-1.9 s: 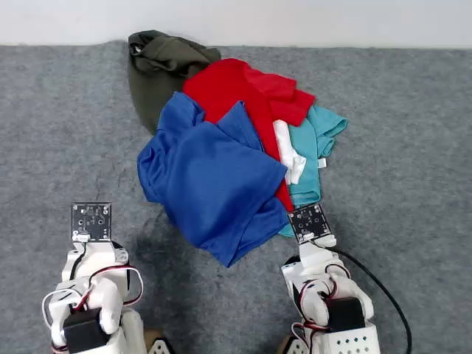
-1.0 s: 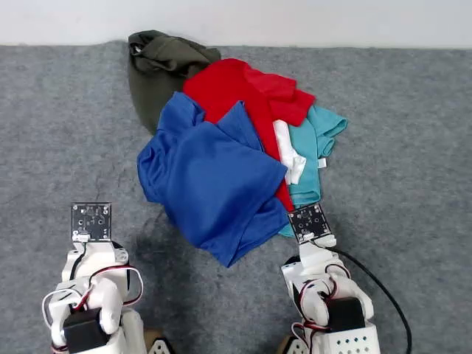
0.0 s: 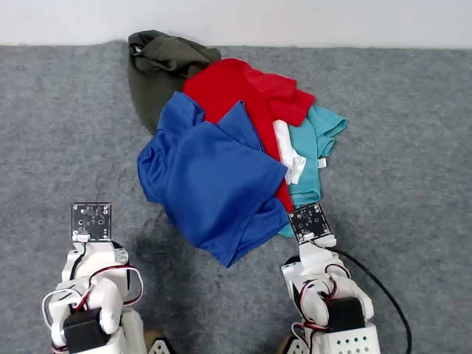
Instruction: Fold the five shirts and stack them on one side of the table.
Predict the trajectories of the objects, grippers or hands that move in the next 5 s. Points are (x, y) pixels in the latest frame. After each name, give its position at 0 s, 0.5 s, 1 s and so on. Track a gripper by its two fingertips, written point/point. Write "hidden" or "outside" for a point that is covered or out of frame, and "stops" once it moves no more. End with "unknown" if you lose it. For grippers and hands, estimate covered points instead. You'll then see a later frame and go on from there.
left gripper: (100, 251)/(106, 251) (100, 251)/(106, 251) (100, 251)/(106, 251) (100, 251)/(106, 251) (100, 251)/(106, 251) (100, 251)/(106, 251) (100, 251)/(106, 251) (100, 251)/(106, 251) (100, 251)/(106, 251) (100, 251)/(106, 251) (104, 208)/(111, 207)

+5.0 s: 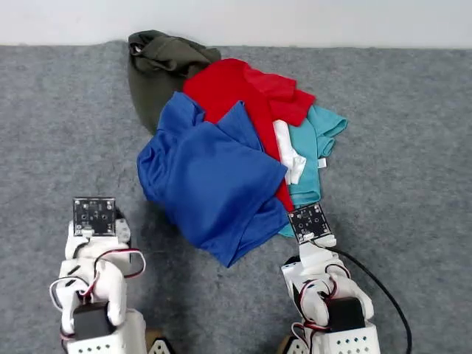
blue shirt: (212, 179) (212, 179) (212, 179) (212, 179) (212, 179) (212, 179) (208, 183) (180, 164) (104, 172) (49, 185) (47, 188)
left gripper: (104, 208)/(111, 207) (104, 205)/(111, 204) (87, 186)/(93, 184) (119, 181)/(140, 196) (149, 195)/(180, 221) (151, 181)/(198, 201) (156, 186)/(172, 192) (121, 149)/(129, 149) (56, 145)/(63, 143) (11, 157)/(38, 146) (95, 176)/(140, 172)
right gripper: (302, 260)/(308, 258) (302, 260)/(308, 258) (302, 260)/(308, 258) (302, 260)/(308, 258) (334, 262)/(348, 256) (367, 277)/(410, 263) (374, 280)/(417, 271) (373, 283)/(410, 276) (373, 284)/(409, 276) (378, 289)/(415, 282) (387, 294)/(426, 291)

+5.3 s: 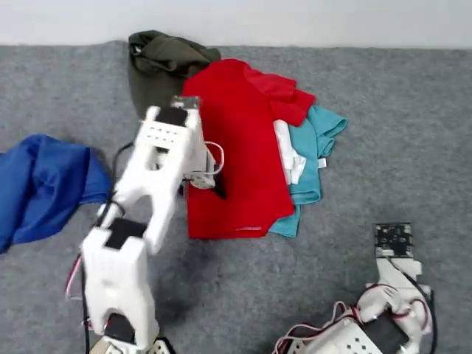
red shirt: (239, 148) (197, 129) (154, 111) (74, 168) (38, 199) stops
white shirt: (233, 143) (233, 143) (233, 143) (233, 143) (233, 144) (234, 145) (231, 143) (177, 133) (24, 145) (22, 143) (23, 150)
left gripper: (181, 188)/(225, 198) (113, 160)/(140, 163) (46, 132)/(55, 128) outside outside outside (209, 157)/(240, 156) (150, 111)/(157, 108) outside outside (18, 111)/(41, 90)
right gripper: (391, 295)/(431, 294) (396, 299)/(438, 300) (400, 303)/(445, 307) stops

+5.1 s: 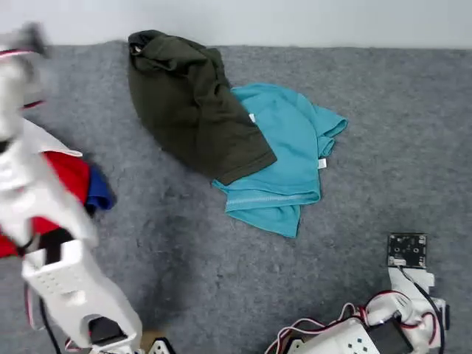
dark olive shirt: (195, 108) (195, 108) (194, 111) (194, 111) (194, 111) (192, 110) (179, 114) (122, 139) (66, 165) (54, 170) (54, 170)
left gripper: (18, 111)/(41, 90) (181, 115)/(215, 121) (192, 138)/(204, 141) (90, 116)/(97, 114) (107, 125)/(139, 123) (149, 141)/(173, 140) (180, 152)/(189, 153) outside outside outside outside
right gripper: (401, 304)/(446, 308) (400, 304)/(448, 307) (407, 316)/(456, 322) (408, 319)/(458, 325) (408, 319)/(458, 325) (410, 321)/(460, 330) (412, 323)/(462, 336) stops

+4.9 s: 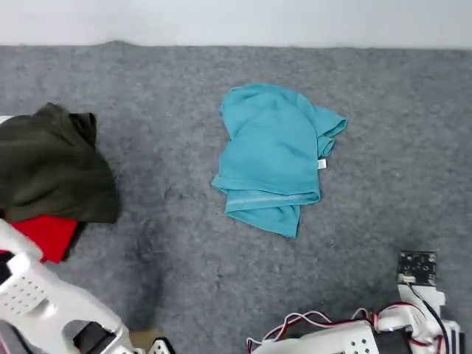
teal shirt: (274, 155) (274, 155) (275, 148) (275, 136) (260, 129) (236, 136) (222, 144) stops
left gripper: outside (118, 97)/(174, 86) (192, 142)/(220, 139) (235, 156)/(242, 159) (186, 115)/(192, 117) (140, 125)/(147, 125) (119, 142)/(126, 140) (125, 145)/(131, 142) (130, 154)/(136, 151) (133, 162)/(139, 159) (133, 162)/(139, 159)
right gripper: (412, 323)/(462, 336) (412, 323)/(462, 336) (412, 323)/(462, 336) (412, 324)/(462, 337) (412, 325)/(461, 338) (403, 311)/(451, 315) (397, 274)/(445, 266) (391, 227)/(445, 215) (359, 191)/(412, 175) (318, 150)/(357, 136) (312, 146)/(348, 131)

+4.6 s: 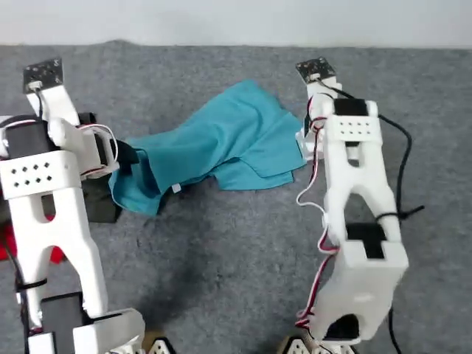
teal shirt: (221, 147) (221, 147) (220, 148) (220, 148) (220, 148) (219, 149) (219, 151) (222, 154) (236, 159) (251, 173) (256, 214)
left gripper: (133, 162)/(139, 159) (133, 162)/(139, 159) (133, 162)/(139, 159) (134, 164)/(139, 161) (136, 170)/(142, 167) (133, 169)/(139, 166) (134, 177)/(140, 174) (135, 183)/(141, 180) (116, 182)/(122, 179) (88, 191)/(95, 188) (106, 208)/(120, 208)
right gripper: (313, 150)/(353, 136) (311, 145)/(347, 130) (308, 161)/(338, 146) (308, 167)/(325, 158) (309, 166)/(316, 162) (314, 158)/(320, 154) (318, 163)/(324, 159) (327, 165)/(333, 162) (359, 152)/(365, 148) (391, 145)/(397, 141) (383, 184)/(390, 180)

